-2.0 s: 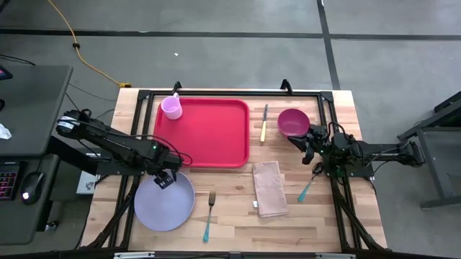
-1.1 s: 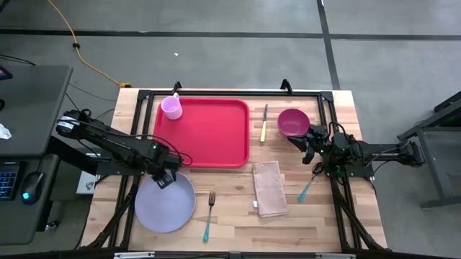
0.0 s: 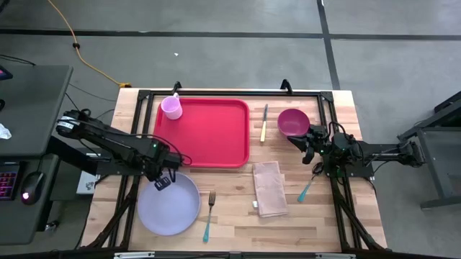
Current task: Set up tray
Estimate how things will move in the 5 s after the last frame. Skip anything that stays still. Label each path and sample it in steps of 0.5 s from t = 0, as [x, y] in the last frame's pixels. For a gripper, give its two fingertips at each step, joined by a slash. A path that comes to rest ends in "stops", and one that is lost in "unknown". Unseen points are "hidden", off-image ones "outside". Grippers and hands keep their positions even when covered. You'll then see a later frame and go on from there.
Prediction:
lavender plate: [169, 204] [169, 203] [178, 200] [193, 187] [201, 178] [206, 167] [206, 153] [205, 140] [204, 127] [202, 121] [200, 124]
robot's left gripper: [151, 181]/[152, 181] [151, 178]/[151, 178] [158, 176]/[158, 176] [167, 170]/[167, 171] [171, 168]/[171, 168] [175, 166]/[175, 166] [177, 146]/[177, 146] [176, 131]/[176, 131] [174, 125]/[174, 125] [172, 126]/[172, 126] [170, 127]/[170, 126]

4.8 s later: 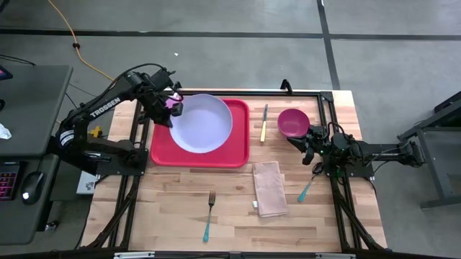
lavender plate: [201, 123] [200, 127] [202, 133] [203, 134] [204, 135] [203, 136] [201, 132] stops
robot's left gripper: [171, 127]/[171, 127] [171, 130]/[171, 130] [174, 137]/[174, 137] [174, 139]/[175, 139] [178, 139]/[178, 139] [177, 139]/[177, 139] [175, 134]/[175, 134] [174, 137]/[174, 137] [176, 136]/[176, 136] stops

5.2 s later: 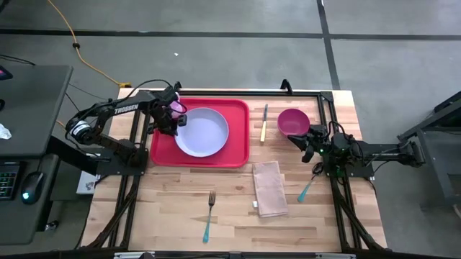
robot's left gripper: [174, 136]/[178, 135] [170, 134]/[173, 133] [165, 128]/[168, 126] [163, 124]/[166, 122] [165, 119]/[168, 118] [170, 111]/[172, 111] [171, 114]/[173, 115] [168, 109]/[170, 110] [161, 107]/[163, 108] [160, 109]/[162, 110] [162, 114]/[164, 115]
robot's right gripper: [288, 137]/[288, 137] [288, 137]/[288, 137] [288, 137]/[288, 137] [288, 137]/[288, 137] [288, 137]/[288, 137] [288, 137]/[288, 137] [288, 137]/[288, 137] [288, 135]/[288, 135] [288, 135]/[288, 135] [291, 130]/[291, 130] [295, 123]/[295, 123]

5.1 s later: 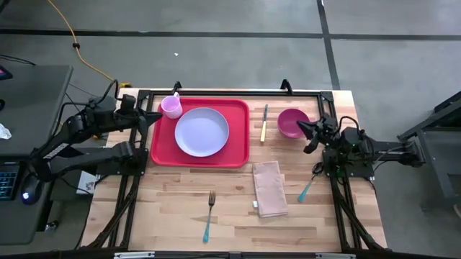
robot's left gripper: [162, 114]/[163, 115] [165, 114]/[166, 116] [166, 114]/[167, 116] [163, 116]/[164, 117] [166, 122]/[166, 124] [169, 126]/[170, 128] stops
robot's right gripper: [296, 121]/[296, 121] [302, 115]/[302, 115] [308, 112]/[308, 112] [309, 111]/[309, 111] [309, 111]/[309, 111] [310, 109]/[310, 109] [316, 102]/[316, 102] [314, 100]/[314, 100] [305, 104]/[305, 104] [293, 119]/[293, 119] [290, 118]/[290, 118]

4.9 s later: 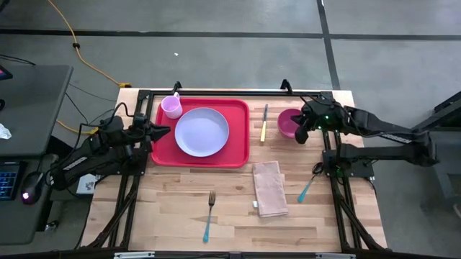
robot's left gripper: [170, 128]/[171, 130] [175, 130]/[175, 132] [178, 133]/[179, 135] stops
robot's right gripper: [290, 118]/[290, 118] [289, 120]/[289, 120] [287, 130]/[287, 130] [287, 135]/[287, 135] [288, 135]/[288, 135] [288, 135]/[288, 135] [287, 137]/[287, 137] [286, 139]/[289, 133] [286, 141]/[289, 134] [286, 142]/[288, 136] [287, 138]/[287, 136]

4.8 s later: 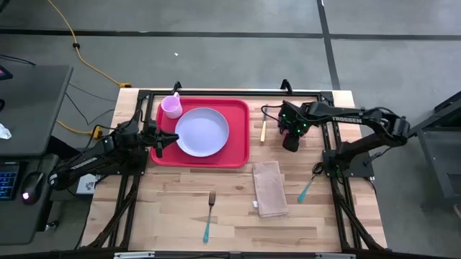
magenta bowl: [293, 123] [293, 123] [294, 122] [290, 119] [282, 112] [266, 113] [250, 113] [235, 116] [221, 115] [211, 117] [205, 118]
robot's left gripper: [178, 136]/[179, 138] [178, 137]/[179, 139] [178, 137]/[179, 139] [178, 137]/[179, 139] [178, 137]/[179, 139] [178, 138]/[179, 140] [178, 138]/[179, 140] [178, 133]/[179, 135] [176, 123]/[176, 124] [169, 110]/[168, 110] [177, 104]/[178, 103]
robot's right gripper: [287, 140]/[288, 135] [287, 136]/[287, 136] [286, 136]/[286, 136] [284, 135]/[284, 135] [276, 127]/[276, 127] [262, 130]/[262, 130] [249, 129]/[249, 129] [242, 134]/[242, 134] [230, 131]/[230, 131] [221, 136]/[221, 136] [215, 134]/[215, 134]

